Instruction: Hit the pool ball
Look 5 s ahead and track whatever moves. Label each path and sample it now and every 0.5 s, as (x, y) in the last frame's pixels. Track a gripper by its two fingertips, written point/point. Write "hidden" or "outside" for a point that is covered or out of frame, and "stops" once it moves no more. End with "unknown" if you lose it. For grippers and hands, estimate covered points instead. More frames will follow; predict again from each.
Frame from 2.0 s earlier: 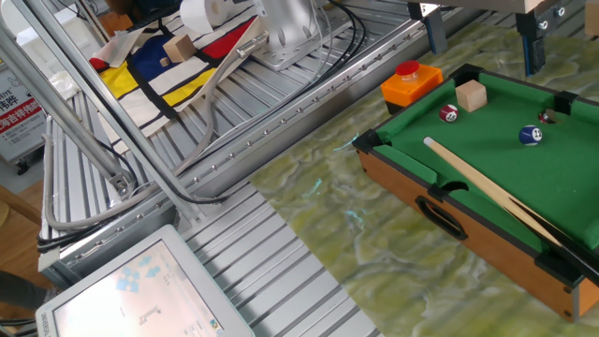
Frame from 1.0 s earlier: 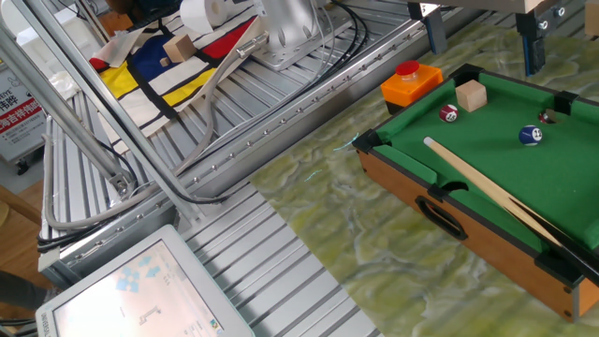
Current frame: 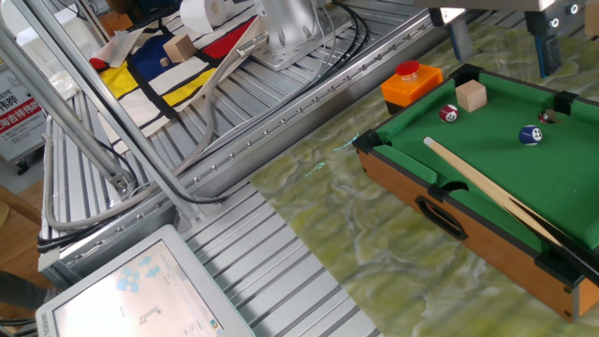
parallel gripper with blue fingers: (464, 59)/(549, 73) (474, 59)/(528, 70) (474, 57)/(497, 60) (456, 53)/(473, 55) (433, 47)/(443, 48) (439, 48)/(449, 49) (445, 48)/(456, 50) (467, 52)/(477, 53) (539, 53)/(549, 54) outside outside

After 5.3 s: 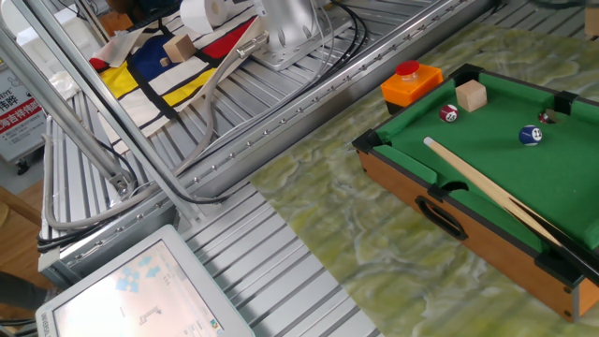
parallel gripper with blue fingers: outside outside outside outside (597, 46)/(597, 47) (597, 48)/(597, 49) (574, 54)/(580, 55) (500, 50)/(512, 51) (476, 46)/(487, 47) (494, 51)/(507, 51) (493, 58)/(506, 59)

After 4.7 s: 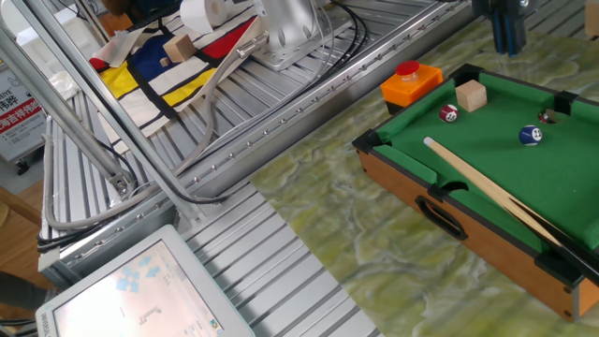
parallel gripper with blue fingers: (502, 52)/(515, 53) (486, 66)/(499, 67) (478, 80)/(491, 81) (483, 87)/(496, 88) (487, 90)/(501, 90) (497, 82)/(510, 83) (501, 79)/(515, 80) (504, 78)/(518, 79) (505, 85)/(519, 86) (504, 120)/(518, 122) (533, 147)/(547, 149)

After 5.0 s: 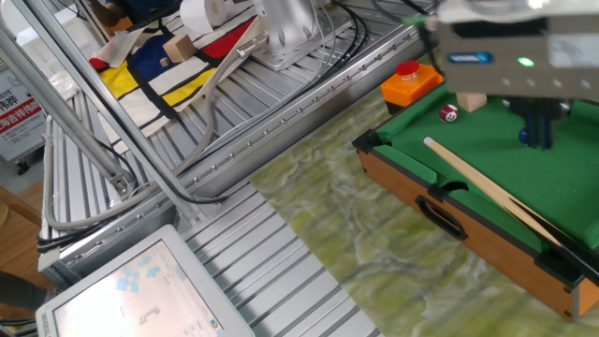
parallel gripper with blue fingers: (533, 147)/(547, 149) (539, 139)/(553, 140) (548, 142)/(562, 143) (548, 142)/(563, 143) (521, 157)/(535, 159) (498, 185)/(513, 184) (490, 218)/(504, 216) (490, 233)/(503, 230) (514, 243)/(526, 240) (507, 232)/(520, 228) (510, 229)/(524, 226)

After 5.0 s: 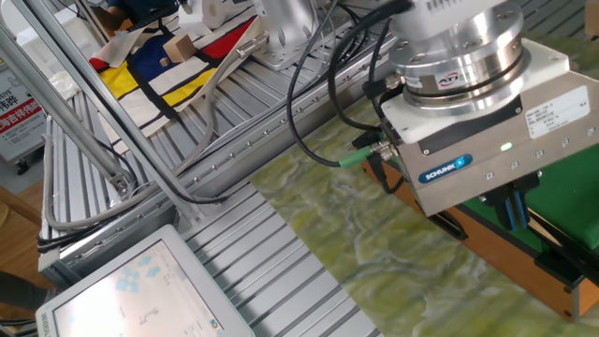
parallel gripper with blue fingers: (510, 229)/(524, 226) (498, 223)/(525, 210) (486, 222)/(526, 200) (487, 218)/(530, 195) (499, 214)/(540, 190) (507, 213)/(541, 191) (506, 213)/(529, 199) (506, 217)/(527, 206) (505, 222)/(527, 210) (504, 227)/(526, 214) (509, 231)/(532, 219)

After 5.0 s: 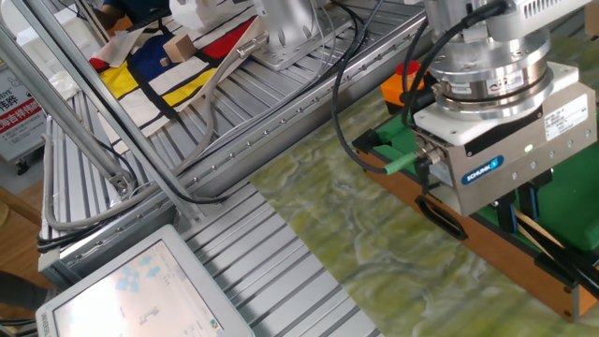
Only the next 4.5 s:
wooden pool cue with black handle: (520, 220) (518, 220) (528, 213) (533, 202) (525, 188) (493, 175) (445, 158) (440, 161) (434, 164) (429, 167)
parallel gripper with blue fingers: (509, 231)/(532, 219) (507, 229)/(528, 217) (515, 223)/(536, 211) (522, 214)/(543, 203) (515, 201)/(537, 192) (482, 182)/(506, 176) (433, 155)/(459, 154) (429, 159)/(453, 160) (424, 163)/(447, 167) (418, 168)/(440, 175)

